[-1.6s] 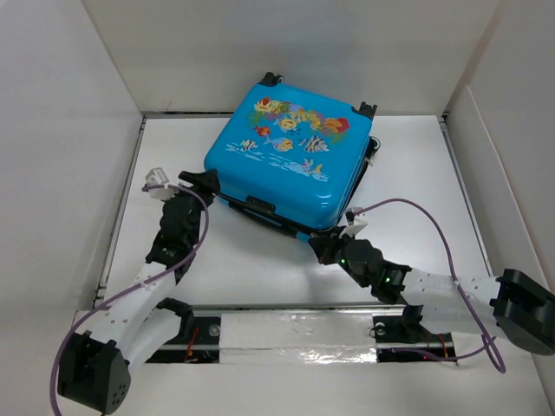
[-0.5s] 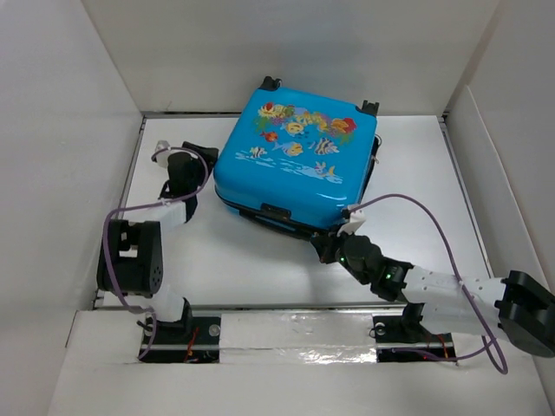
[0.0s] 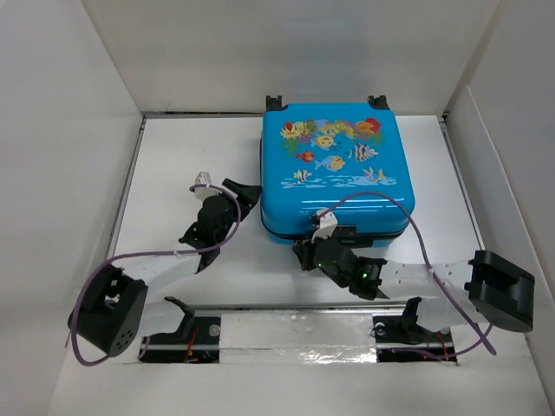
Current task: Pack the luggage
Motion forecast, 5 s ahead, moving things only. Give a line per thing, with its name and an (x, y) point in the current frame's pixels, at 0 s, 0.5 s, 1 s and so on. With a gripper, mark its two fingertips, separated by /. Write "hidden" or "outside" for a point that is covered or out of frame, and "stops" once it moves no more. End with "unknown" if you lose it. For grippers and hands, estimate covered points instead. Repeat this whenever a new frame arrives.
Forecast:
blue suitcase with fish print: (335, 172) (346, 177) (358, 181) (361, 182) (362, 182) (351, 180) (319, 170) (302, 165) (308, 166) (323, 164) (356, 166)
robot's left gripper: (250, 199)/(261, 187) (252, 201)/(267, 190) (252, 182)/(269, 170) (254, 144)/(271, 127) (276, 134)/(288, 117) (275, 124)/(279, 113) (210, 147)/(214, 136) (201, 145)/(209, 133) (203, 166)/(209, 156) (211, 173)/(218, 164) (281, 198)/(287, 196)
robot's right gripper: (292, 247)/(292, 247) (279, 248)/(279, 248) (317, 260)/(317, 260) (335, 266)/(335, 266) (331, 267)/(331, 267) (334, 263)/(334, 263) (349, 237)/(349, 237) (338, 242)/(338, 242) (324, 250)/(324, 250) (292, 230)/(292, 230) (303, 234)/(303, 234)

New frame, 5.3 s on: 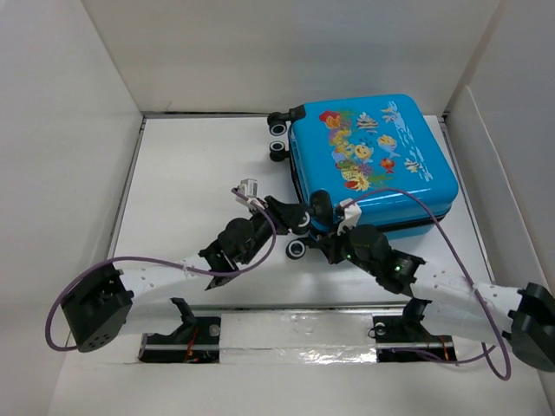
blue suitcase with fish print: (369, 168) (372, 170) (374, 171) (374, 171) (374, 171) (370, 172) (332, 158) (313, 158) (314, 154) (318, 153) (334, 145)
robot's left gripper: (299, 204)/(306, 203) (242, 132)/(262, 122) (264, 138)/(282, 133) (269, 141)/(285, 137) (277, 139)/(291, 135) (278, 141)/(287, 137) (242, 176)/(251, 171) (285, 199)/(287, 199) (299, 221)/(317, 231) (338, 214)/(347, 219) (367, 199)/(378, 202)
robot's right gripper: (315, 242)/(315, 242) (332, 252)/(332, 252) (332, 253)/(332, 253) (331, 253)/(331, 253) (330, 252)/(330, 252) (331, 252)/(331, 252) (345, 237)/(345, 237) (326, 239)/(326, 239) (332, 233)/(332, 233) (332, 236)/(332, 236) (349, 219)/(349, 219)

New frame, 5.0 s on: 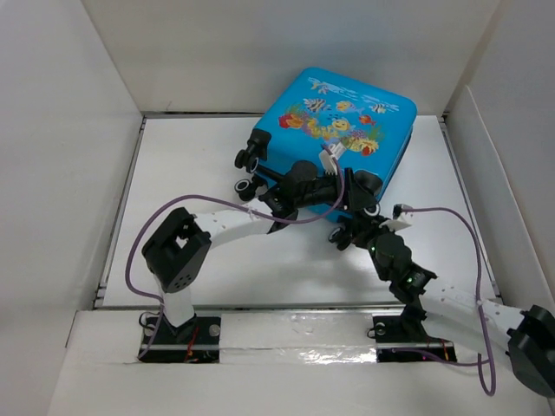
robot's left gripper: (367, 199)/(378, 202) (308, 183)/(331, 186) (207, 171)/(231, 157) (223, 152)/(250, 147) (235, 159)/(253, 157) (258, 177)/(275, 175) (335, 231)/(337, 231) (366, 201)/(382, 211) (359, 197)/(381, 209) (335, 212)/(358, 221) (369, 196)/(388, 204)
robot's right gripper: (349, 219)/(349, 219) (338, 223)/(338, 223) (337, 226)/(337, 226) (336, 226)/(336, 226) (335, 226)/(335, 226) (363, 218)/(363, 218) (370, 211)/(370, 211) (364, 213)/(364, 213) (363, 213)/(363, 213) (362, 213)/(362, 213) (359, 215)/(359, 215)

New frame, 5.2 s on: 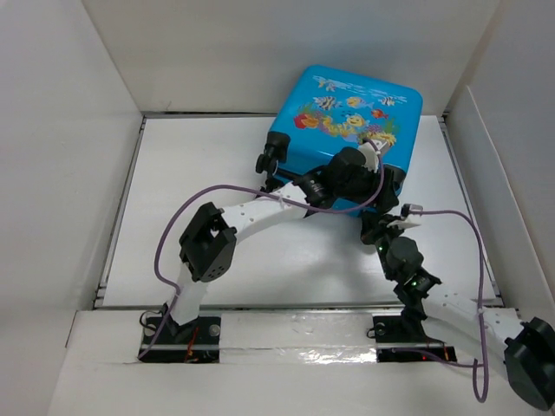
blue suitcase with fish print: (347, 141) (344, 140) (340, 142) (342, 143) (346, 145) (369, 152) (377, 157) stops
robot's left gripper: (379, 194)/(398, 202) (372, 192)/(397, 205) (267, 157)/(288, 156) (243, 172)/(272, 168) (271, 164)/(284, 163) (310, 189)/(322, 188) (318, 196)/(330, 194) (317, 198)/(332, 197) (283, 189)/(288, 189) (288, 219)/(291, 220) (303, 227)/(310, 230)
robot's right gripper: (360, 213)/(360, 213) (351, 202)/(351, 202) (346, 208)/(346, 208) (348, 209)/(348, 209) (351, 211)/(351, 211) (334, 213)/(334, 213) (293, 217)/(293, 217) (277, 223)/(282, 223) (281, 253)/(282, 253) (307, 240)/(319, 237) (319, 222)/(341, 222)

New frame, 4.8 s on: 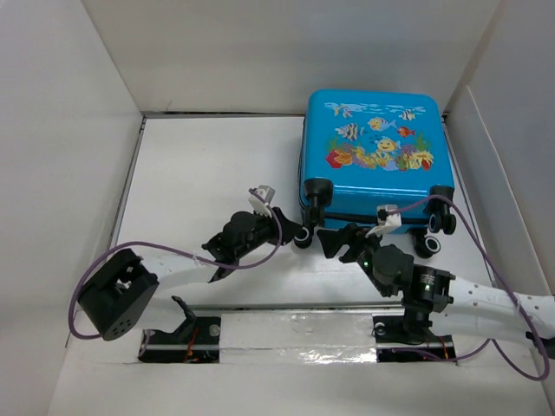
robot's left gripper: (296, 224)/(301, 225) (304, 223)/(313, 226) (304, 221)/(313, 223) (305, 221)/(313, 223) (296, 223)/(298, 223) (300, 219)/(302, 219) (318, 226)/(319, 227) (324, 226)/(325, 227) stops
robot's right gripper: (319, 229)/(339, 228) (316, 215)/(340, 215) (311, 207)/(325, 207) (314, 217)/(336, 216) (328, 214)/(347, 213) (329, 220)/(344, 219) (328, 221)/(348, 219) (326, 214)/(345, 213) (314, 211)/(329, 209) (312, 211)/(327, 211) (310, 211)/(325, 211)

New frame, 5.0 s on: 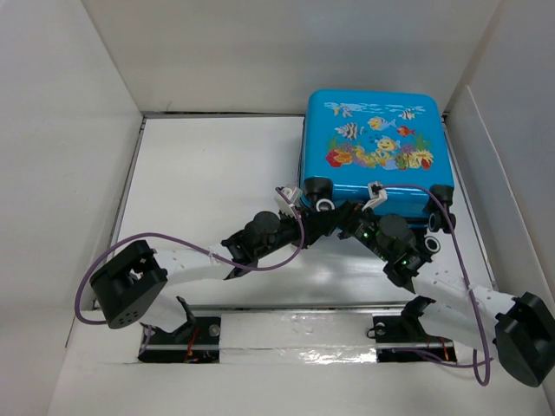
robot's left gripper: (324, 227)/(326, 227) (323, 225)/(325, 226) (307, 224)/(312, 225) (305, 217)/(310, 219) (307, 211)/(312, 213) (304, 214)/(310, 216) (299, 216)/(310, 219) (303, 207)/(311, 209) (306, 207)/(310, 208) (303, 207)/(307, 208) (285, 197)/(287, 197)
robot's right gripper: (311, 211)/(325, 211) (312, 211)/(322, 210) (308, 206)/(321, 205) (308, 202)/(322, 201) (308, 200)/(324, 200) (308, 200)/(318, 201) stops

